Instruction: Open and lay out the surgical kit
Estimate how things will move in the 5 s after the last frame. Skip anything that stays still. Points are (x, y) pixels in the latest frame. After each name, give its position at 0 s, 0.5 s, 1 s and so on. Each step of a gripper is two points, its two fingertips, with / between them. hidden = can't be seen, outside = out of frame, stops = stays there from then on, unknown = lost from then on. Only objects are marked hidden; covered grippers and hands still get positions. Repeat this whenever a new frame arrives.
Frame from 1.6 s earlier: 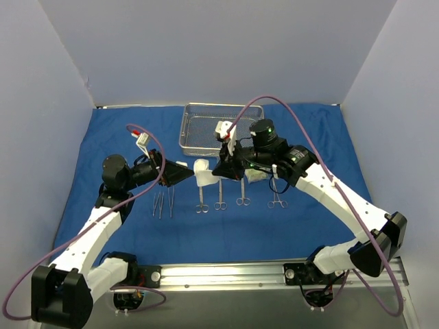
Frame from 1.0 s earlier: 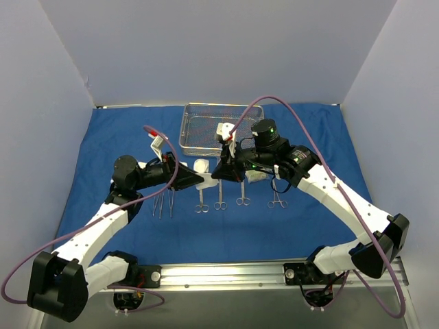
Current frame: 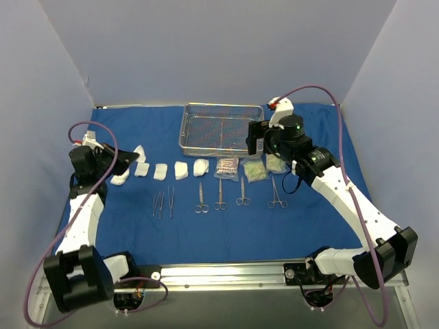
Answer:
white gauze pad: (139, 154) (130, 161) (121, 168) (120, 170) stops
robot's left gripper: (138, 154)/(138, 154) (120, 159)/(120, 159) (118, 164)/(118, 164) (120, 179)/(121, 176) (110, 186)/(116, 168) (94, 186)/(102, 165) (131, 148)/(146, 132) (168, 137)/(185, 126) (177, 142)/(195, 133) (181, 146)/(196, 139) (181, 147)/(196, 139)
robot's right gripper: (247, 141)/(272, 135) (256, 138)/(279, 136) (256, 140)/(279, 138) (256, 140)/(278, 138) (255, 140)/(277, 138) (246, 129)/(267, 125) (233, 142)/(243, 125) (232, 144)/(240, 128) (234, 142)/(237, 136) (234, 141)/(234, 141) (236, 137)/(236, 137)

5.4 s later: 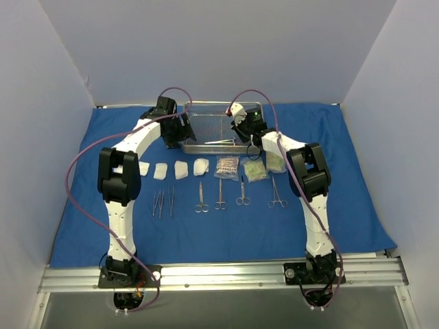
steel ring-handled forceps: (224, 142) (227, 134) (229, 126) (229, 126) (229, 127) (227, 130) (226, 133) (225, 134) (224, 134) (225, 135) (228, 136)
robot's right gripper: (239, 133)/(239, 133) (245, 116)/(245, 116) (237, 117)/(243, 113) (240, 127)/(247, 123) (235, 126)/(242, 122) (235, 133)/(240, 132) (229, 138)/(235, 136) (220, 127)/(227, 123) (222, 135)/(227, 131) (224, 137)/(225, 136) (228, 131)/(229, 130)

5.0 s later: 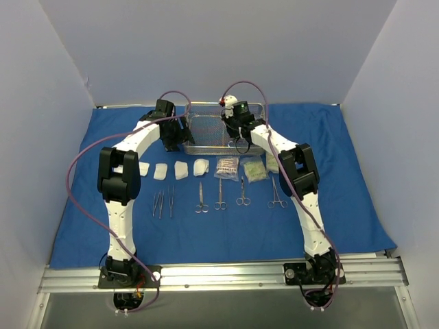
steel ring-handled forceps: (228, 136) (228, 136) (228, 136) (228, 136) (228, 136) (221, 137) (217, 137) stops
robot's right gripper: (228, 131)/(229, 130) (228, 110)/(228, 110) (222, 125)/(227, 122) (225, 136)/(228, 134) (226, 137)/(227, 136) (226, 117)/(226, 117) (220, 130)/(223, 129) (221, 144)/(224, 141) stops

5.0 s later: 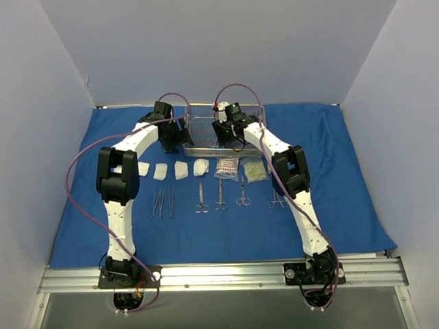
steel ring-handled forceps: (218, 138) (219, 138) (219, 138) (224, 137) (227, 136) (229, 136) (231, 135) (239, 134) (253, 134) (268, 133) (291, 156)
robot's left gripper: (178, 151)/(193, 143) (178, 151)/(193, 143) (178, 151)/(193, 143) (178, 151)/(193, 144) (176, 150)/(191, 142) (176, 149)/(191, 141) (176, 148)/(191, 140) (176, 149)/(191, 140) (175, 144)/(192, 135) (163, 129)/(181, 120) (159, 162)/(177, 152)
robot's right gripper: (219, 142)/(226, 139) (219, 140)/(226, 138) (218, 142)/(225, 139) (223, 140)/(225, 140) (227, 140)/(228, 139) (228, 140)/(228, 140) (229, 137)/(229, 137) (231, 122)/(231, 122) (234, 114)/(234, 114) (263, 125)/(263, 125) (303, 160)/(303, 160)

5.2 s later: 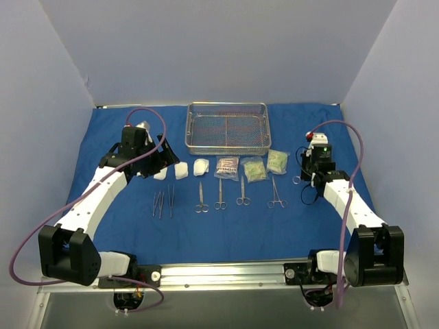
steel ring-handled forceps: (301, 169) (298, 171) (300, 174) (299, 181) (298, 188) stops
robot's left gripper: (160, 170)/(179, 160) (160, 175)/(179, 165) (161, 179)/(180, 169) (159, 179)/(179, 169) (158, 179)/(177, 169) (157, 179)/(176, 169) (157, 177)/(176, 167) (156, 177)/(176, 166) (154, 177)/(174, 166) (153, 176)/(173, 166) (137, 170)/(159, 159)
robot's right gripper: (304, 172)/(304, 172) (301, 173)/(301, 173) (303, 176)/(303, 176) (299, 185)/(299, 185) (299, 192)/(299, 192) (299, 193)/(300, 192) (290, 182)/(311, 173) (290, 179)/(311, 172) (290, 175)/(311, 169) (295, 173)/(317, 170) (316, 137)/(342, 144)

